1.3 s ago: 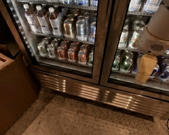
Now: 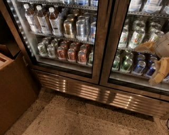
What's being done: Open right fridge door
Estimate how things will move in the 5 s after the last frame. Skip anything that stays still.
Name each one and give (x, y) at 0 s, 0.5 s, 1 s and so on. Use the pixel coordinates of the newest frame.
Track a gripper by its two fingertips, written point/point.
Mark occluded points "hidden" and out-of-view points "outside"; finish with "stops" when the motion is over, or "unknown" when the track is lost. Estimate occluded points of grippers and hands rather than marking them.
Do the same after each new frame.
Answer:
robot gripper: (135, 49)/(151, 83) (130, 47)/(146, 80) (130, 47)/(147, 80) (125, 45)/(142, 78) (121, 43)/(138, 75) (119, 42)/(134, 74) (116, 41)/(131, 74) (120, 40)/(127, 74) (124, 39)/(124, 74) (126, 36)/(125, 73) (130, 30)/(129, 69)

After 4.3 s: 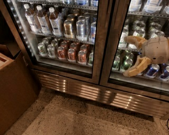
steel-framed glass fridge door: (138, 47) (138, 47) (138, 47) (138, 47) (138, 47) (138, 47) (138, 47) (138, 47) (138, 47) (138, 47) (142, 51)
robot gripper: (125, 39)/(124, 74) (129, 32)/(128, 70) (130, 27)/(129, 66) (129, 23)/(128, 61) (128, 18)/(128, 57) (127, 16)/(126, 54) (126, 5)/(124, 39) (126, 7)/(123, 40) (124, 14)/(121, 44) (126, 14)/(122, 44) (132, 13)/(122, 43)

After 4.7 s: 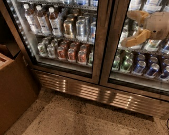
steel-framed glass fridge door: (138, 47) (145, 53) (147, 55) (147, 55) (146, 55) (145, 55) (145, 55) (144, 54) (144, 52) stops
robot gripper: (127, 14)/(122, 44) (134, 13)/(122, 42) (136, 12)/(122, 42) (136, 12)/(122, 35) (134, 14)/(123, 31) (131, 16)/(124, 28) (128, 18)/(126, 25) (127, 19)/(125, 25) (126, 21)/(125, 26) stops

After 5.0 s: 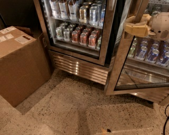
steel-framed glass fridge door: (143, 51) (144, 52) (143, 50) (141, 48) (141, 48) (141, 48) (141, 48) (141, 48) (142, 49) (144, 52) (145, 56)
robot gripper: (126, 22)/(125, 26) (126, 22)/(125, 27) (127, 18)/(125, 34) (130, 14)/(126, 41) (135, 14)/(129, 41) (142, 14)/(132, 41) (150, 15)/(137, 41) (153, 20)/(139, 45) (146, 34)/(133, 58) (145, 47)/(133, 72) (144, 55)/(134, 78)

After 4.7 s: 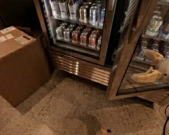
steel-framed glass fridge door: (144, 54) (145, 57) (146, 60) (148, 63) (149, 65) (149, 65) (148, 64) stops
robot gripper: (144, 52)/(132, 77) (144, 57)/(135, 78) (144, 62)/(137, 79) (144, 68)/(140, 77) (143, 72)/(142, 75) (143, 72)/(142, 75) (145, 67)/(144, 70) (140, 71)/(140, 73) (134, 76)/(133, 79) (129, 80)/(128, 83) (123, 82)/(123, 85)

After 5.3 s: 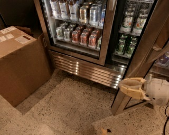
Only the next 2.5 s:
steel-framed glass fridge door: (149, 65) (151, 69) (155, 83) (160, 102) (164, 107) (166, 107)
robot gripper: (120, 83)/(119, 86) (117, 86)/(117, 88) stops

